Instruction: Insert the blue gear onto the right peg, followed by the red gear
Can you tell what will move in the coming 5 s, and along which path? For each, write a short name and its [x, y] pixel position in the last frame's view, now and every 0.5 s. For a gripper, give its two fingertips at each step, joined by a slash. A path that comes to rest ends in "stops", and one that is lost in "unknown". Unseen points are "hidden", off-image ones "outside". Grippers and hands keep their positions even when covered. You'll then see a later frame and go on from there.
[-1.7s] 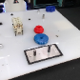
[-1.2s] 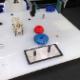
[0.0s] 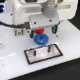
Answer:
blue gear: [41, 39] [41, 39] [41, 39] [42, 39] [43, 38] [44, 37] [47, 36] [49, 39] [50, 44] stops
robot gripper: [32, 38]/[54, 33] [32, 40]/[54, 36] [32, 42]/[53, 38] [32, 44]/[52, 39] [35, 43]/[51, 39] [36, 41]/[53, 38] [39, 41]/[56, 37] [40, 44]/[59, 40] [41, 49]/[59, 45] stops

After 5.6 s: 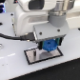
blue gear: [50, 45] [50, 44] [50, 43] [50, 43] [50, 43] [51, 44] [50, 45] [50, 45] [50, 45] [50, 45] [51, 44]
robot gripper: [41, 49]/[59, 45] [41, 49]/[59, 45] [41, 48]/[60, 44] [41, 48]/[60, 44] [41, 48]/[60, 44] [41, 49]/[60, 44] [41, 50]/[60, 46] [41, 50]/[60, 46] [41, 50]/[59, 46] [41, 50]/[60, 46] [42, 49]/[60, 45]

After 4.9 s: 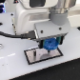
blue gear: [51, 44] [50, 45] [51, 45] [51, 46] [50, 49] [49, 50] [49, 51] stops
robot gripper: [42, 48]/[60, 44] [41, 50]/[60, 46] [42, 50]/[60, 46] [42, 51]/[61, 47] [41, 53]/[60, 49] [40, 53]/[62, 48] [40, 49]/[64, 43] [39, 38]/[62, 33] [36, 31]/[57, 27] [33, 30]/[53, 27] [31, 31]/[50, 27]

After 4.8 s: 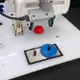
red gear: [39, 30] [39, 30] [39, 30] [40, 30] [42, 26] [45, 25] [49, 27] [52, 32] [53, 38] [53, 43] [52, 45]
robot gripper: [31, 30]/[50, 27] [30, 32]/[49, 28] [30, 33]/[49, 30] [35, 33]/[45, 31] [36, 29]/[48, 27] [39, 28]/[51, 26] [42, 31]/[55, 28] [45, 36]/[59, 33] [46, 42]/[59, 39] [46, 48]/[60, 45] [45, 49]/[59, 46]

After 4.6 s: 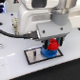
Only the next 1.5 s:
red gear: [53, 45] [52, 45] [51, 45] [50, 45]
robot gripper: [46, 49]/[60, 46] [45, 49]/[59, 46] [44, 50]/[58, 47] [43, 50]/[57, 47]

